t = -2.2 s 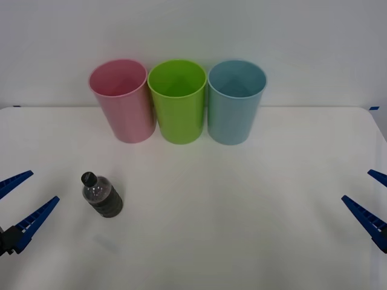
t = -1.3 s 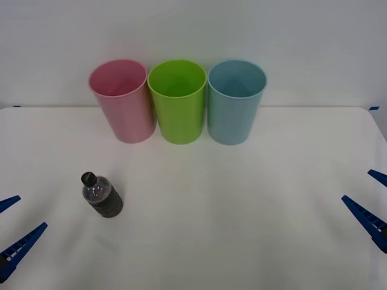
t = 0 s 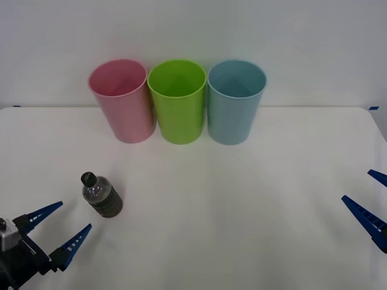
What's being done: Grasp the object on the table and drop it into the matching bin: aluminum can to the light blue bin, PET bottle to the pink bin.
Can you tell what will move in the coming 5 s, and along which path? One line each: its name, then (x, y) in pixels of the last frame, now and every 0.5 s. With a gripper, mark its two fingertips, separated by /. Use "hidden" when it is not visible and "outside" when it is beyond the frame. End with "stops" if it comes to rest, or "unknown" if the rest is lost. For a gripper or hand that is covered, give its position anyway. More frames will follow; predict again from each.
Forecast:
PET bottle with black cap: (102, 195) (102, 195) (102, 195) (102, 195) (101, 192) (69, 188) (32, 175) (19, 128) (26, 74) (56, 47) (86, 42)
robot's left gripper: (88, 224)/(61, 203) (106, 209)/(78, 192) (121, 198)/(93, 182) (126, 192)/(99, 176) (115, 185)/(106, 180) (96, 180)/(89, 176) (43, 171)/(36, 168) (33, 115)/(26, 113) (36, 58)/(28, 57) (72, 38)/(64, 38) (98, 27)/(90, 27)

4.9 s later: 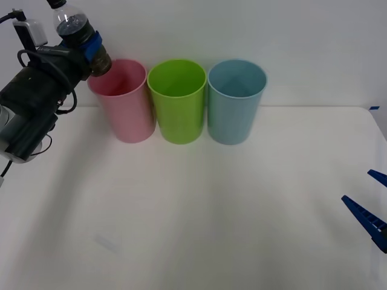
PET bottle with black cap: (82, 37) (97, 56) (112, 74) (124, 94) (129, 106) stops
robot's left gripper: (93, 30)/(85, 30) (108, 23)/(99, 22) (112, 23)/(100, 23) (124, 23)/(90, 22) (111, 38)/(78, 37) (77, 70)/(45, 67) (53, 116)/(23, 106) (30, 156)/(0, 139) (10, 186)/outside outside outside

